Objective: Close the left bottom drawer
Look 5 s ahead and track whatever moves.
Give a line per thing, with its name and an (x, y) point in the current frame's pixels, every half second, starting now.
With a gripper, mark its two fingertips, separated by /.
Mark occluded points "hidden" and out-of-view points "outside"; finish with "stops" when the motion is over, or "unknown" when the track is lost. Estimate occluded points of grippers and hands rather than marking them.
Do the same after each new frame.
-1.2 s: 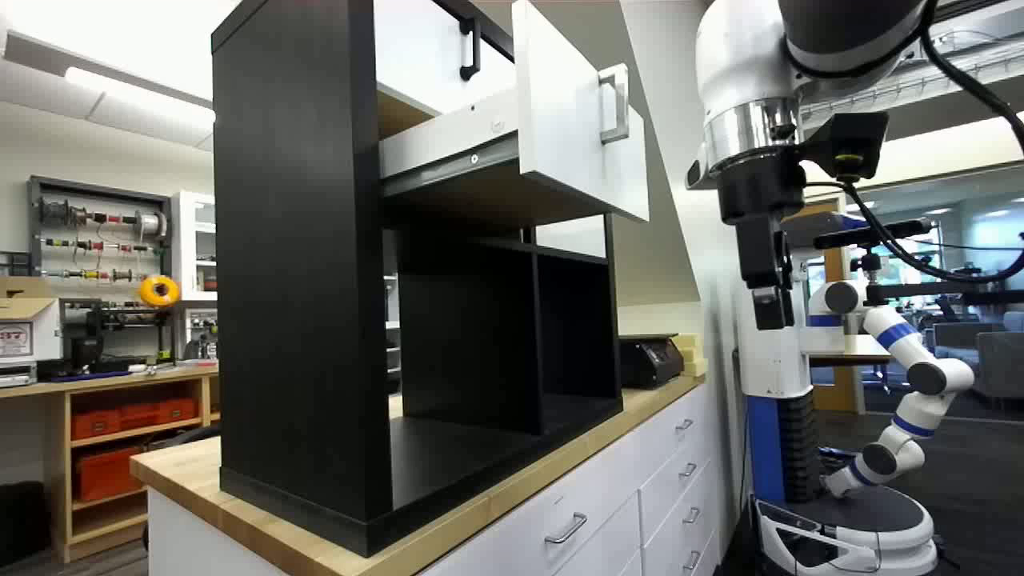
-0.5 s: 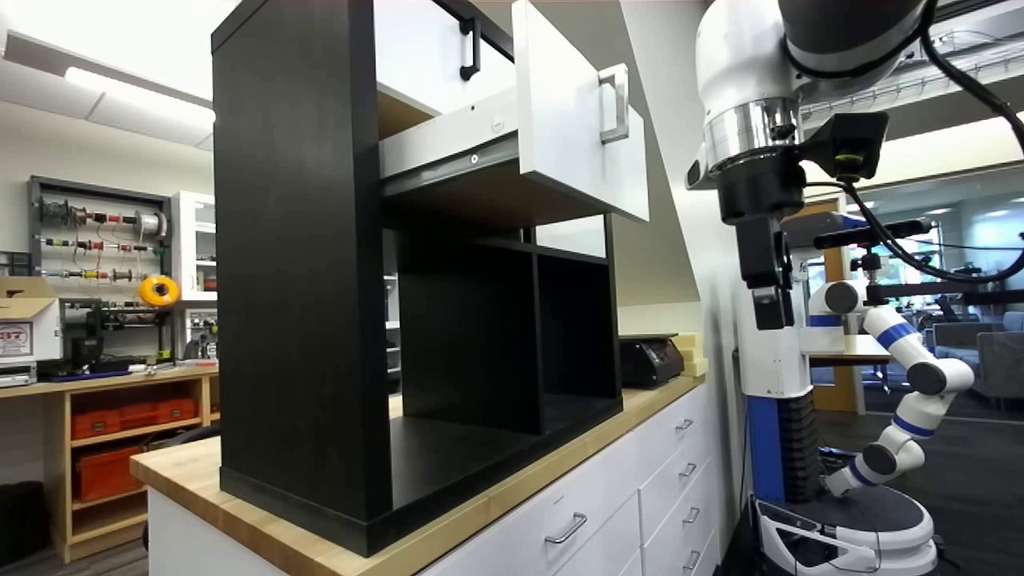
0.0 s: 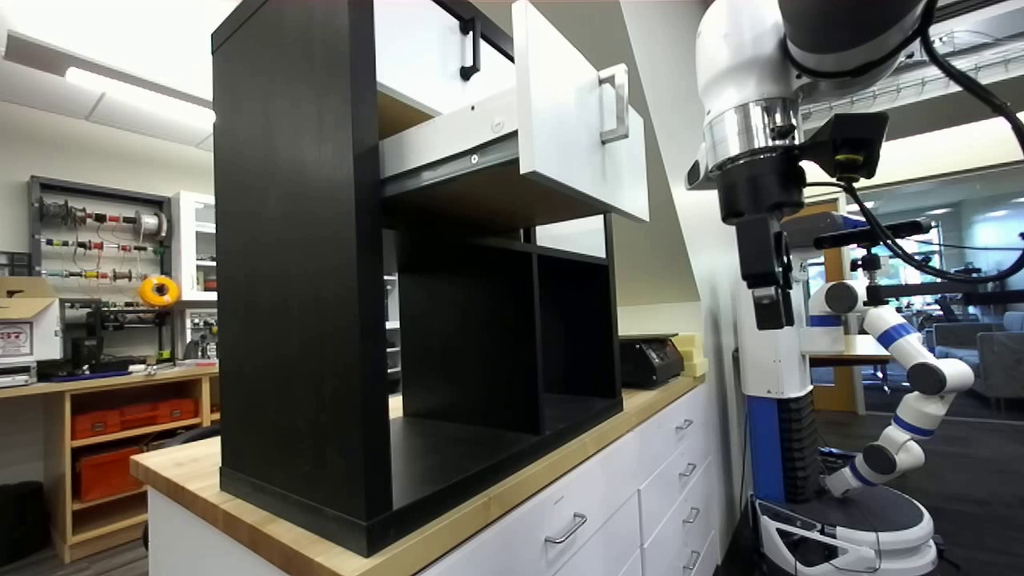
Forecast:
gripper: (782, 327)/(771, 331) (782, 327)/(771, 331) (795, 290)/(787, 288) (802, 223)/(796, 208) (754, 186)/(740, 165) (706, 142)/(687, 119) (662, 126)/(640, 104) (624, 156)/(602, 142) (615, 144)/(605, 137) (617, 130)/(613, 128) (613, 131)/(609, 128)

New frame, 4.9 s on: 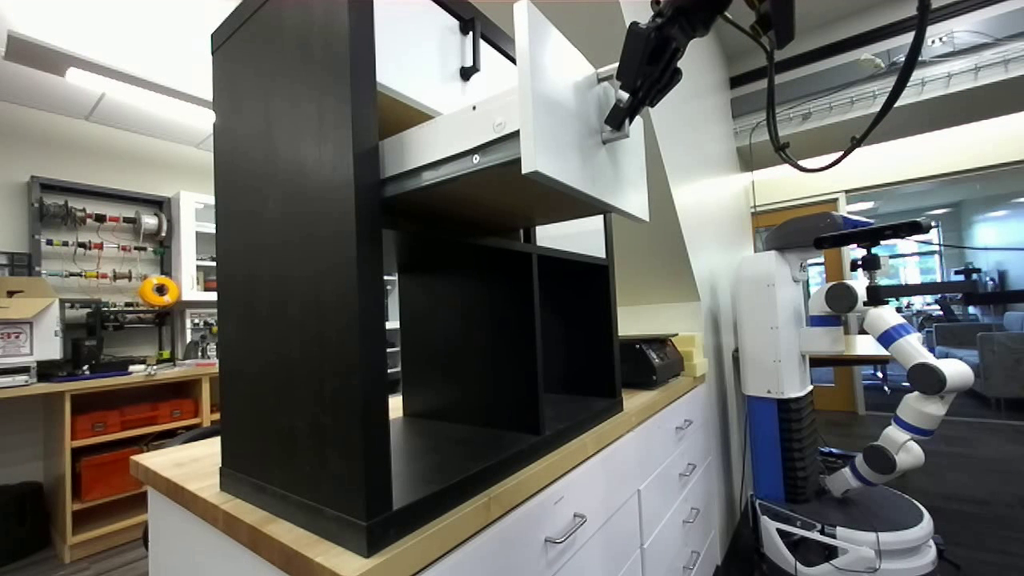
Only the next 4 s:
white drawer with silver handle: (530, 141) (511, 145) (492, 150) (477, 155) (469, 158) (465, 160) (459, 163) stops
gripper: (616, 130)/(612, 128) (591, 137)/(587, 134) (554, 147)/(549, 143) (532, 157)/(527, 153) (516, 161)/(511, 160) (504, 164)/(499, 163) (491, 170)/(485, 169) (495, 181)/(473, 179) (532, 148)/(500, 140)

